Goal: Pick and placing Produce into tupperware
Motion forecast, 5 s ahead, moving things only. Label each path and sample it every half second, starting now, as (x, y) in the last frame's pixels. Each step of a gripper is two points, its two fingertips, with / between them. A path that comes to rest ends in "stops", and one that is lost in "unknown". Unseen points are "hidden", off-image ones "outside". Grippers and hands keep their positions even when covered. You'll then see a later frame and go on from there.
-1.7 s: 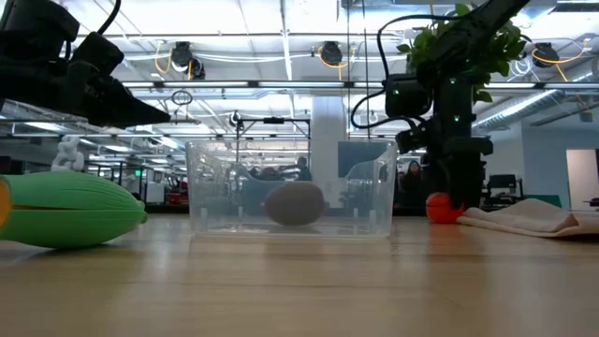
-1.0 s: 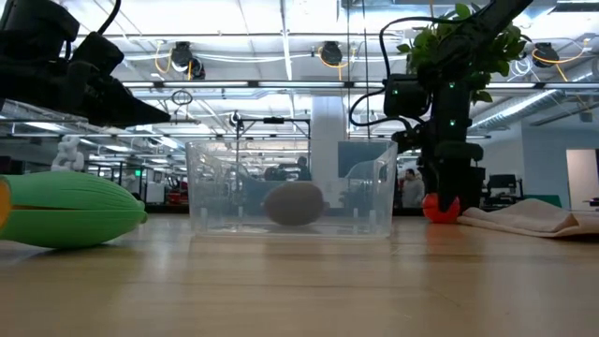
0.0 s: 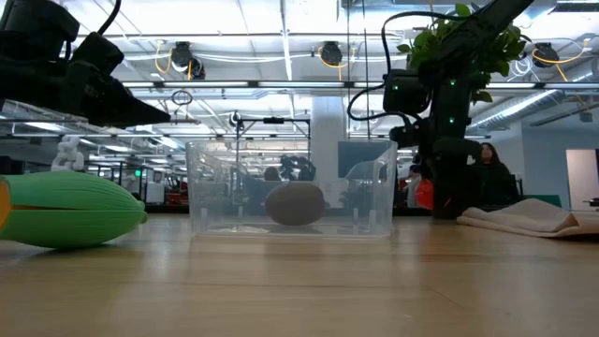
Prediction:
red toy tomato: (433, 194) (404, 159) (376, 119) (381, 57) (393, 19) hidden hidden (478, 3) (477, 18) (477, 33) (474, 49)
robot's right gripper: (433, 193)/(428, 191) (407, 165)/(401, 165) (377, 121)/(372, 124) (373, 52)/(370, 60) outside/(392, 10) outside outside outside/(466, 2) (465, 17)/(455, 37) (463, 30)/(449, 51) (461, 35)/(443, 55)

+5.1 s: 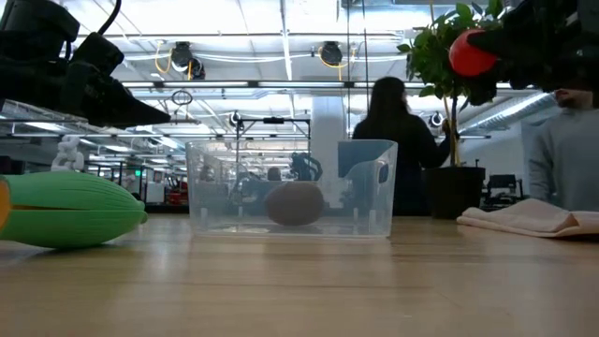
red toy tomato: (474, 52) (475, 61) (457, 66) (412, 59) (373, 63) (337, 70) (323, 90) (335, 112) (341, 119) (339, 124) (333, 130)
robot's right gripper: (461, 39)/(443, 58) (462, 46)/(444, 65) (440, 52)/(427, 70) (392, 44)/(382, 60) (350, 45)/(342, 64) (325, 65)/(318, 83) (322, 98)/(312, 112) (340, 121)/(326, 129) (353, 130)/(330, 133) (328, 122)/(310, 123) (319, 150)/(300, 152)

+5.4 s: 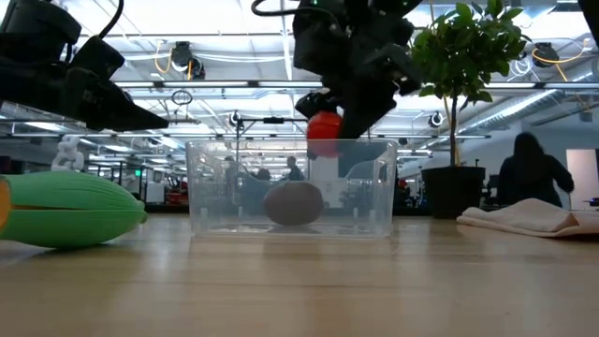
red toy tomato: (329, 134) (329, 142) (335, 154) (337, 161) (336, 163) (332, 166) (340, 190) (338, 193) (336, 200) stops
clear plastic container: (291, 188) (291, 188) (291, 188) (291, 188) (291, 188) (296, 188) (316, 188) stops
robot's right gripper: (341, 145)/(320, 150) (346, 146)/(324, 150) (347, 169)/(324, 173) (356, 171)/(331, 175) (349, 172)/(326, 176) (346, 175)/(327, 182) (359, 199)/(337, 205) (356, 201)/(334, 205) (357, 202)/(333, 205) (340, 156)/(320, 160) (328, 140)/(327, 140)

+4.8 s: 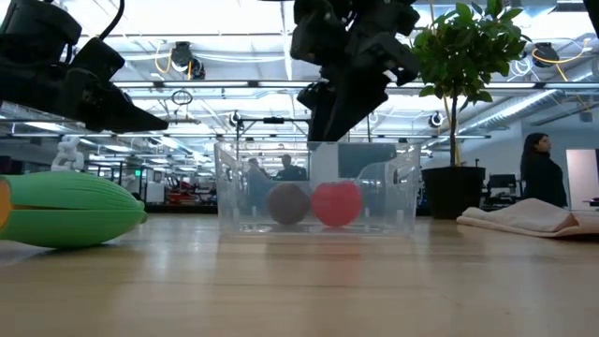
robot's left gripper: (168, 127)/(168, 126) (168, 128)/(168, 127) (168, 129)/(167, 129) (168, 129)/(167, 128) (167, 130)/(167, 130) (167, 131)/(167, 130) (167, 131)/(166, 131) (167, 131)/(166, 131) (168, 127)/(167, 127) (165, 20)/(163, 18) (175, 6)/outside
robot's right gripper: (333, 140)/(321, 143) (317, 103)/(317, 103) (346, 7)/(346, 7) (393, 7)/(393, 7) (416, 29)/(416, 29) (425, 42)/(425, 42) (438, 70)/(438, 70) (442, 83)/(442, 83) stops

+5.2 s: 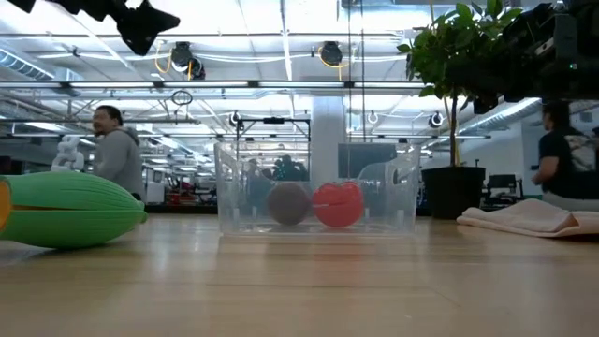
robot's left gripper: (179, 20)/outside (151, 70)/(121, 23) (102, 109)/(67, 53) (97, 127)/(93, 64) (109, 120)/(128, 63) (90, 96)/(115, 61) (63, 126)/(101, 84) (63, 128)/(102, 89) (75, 152)/(119, 119) (59, 192)/(100, 175) (47, 233)/(90, 225)

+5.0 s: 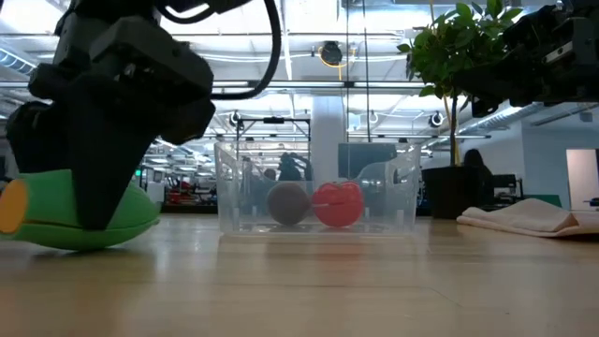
toy corn in green husk: (77, 210) (78, 209) (110, 182) (194, 63) (198, 1) hidden hidden hidden (143, 1) (141, 18) (142, 44)
robot's left gripper: (47, 233)/(90, 225) (56, 241)/(84, 238) (80, 218)/(91, 213) (216, 80)/(222, 57) outside outside outside outside outside (166, 30)/(152, 17) (166, 58)/(150, 47)
robot's right gripper: (451, 89)/(451, 89) (451, 89)/(451, 89) (451, 89)/(451, 89) (451, 86)/(451, 86) (451, 76)/(451, 76) (451, 61)/(451, 61) stops

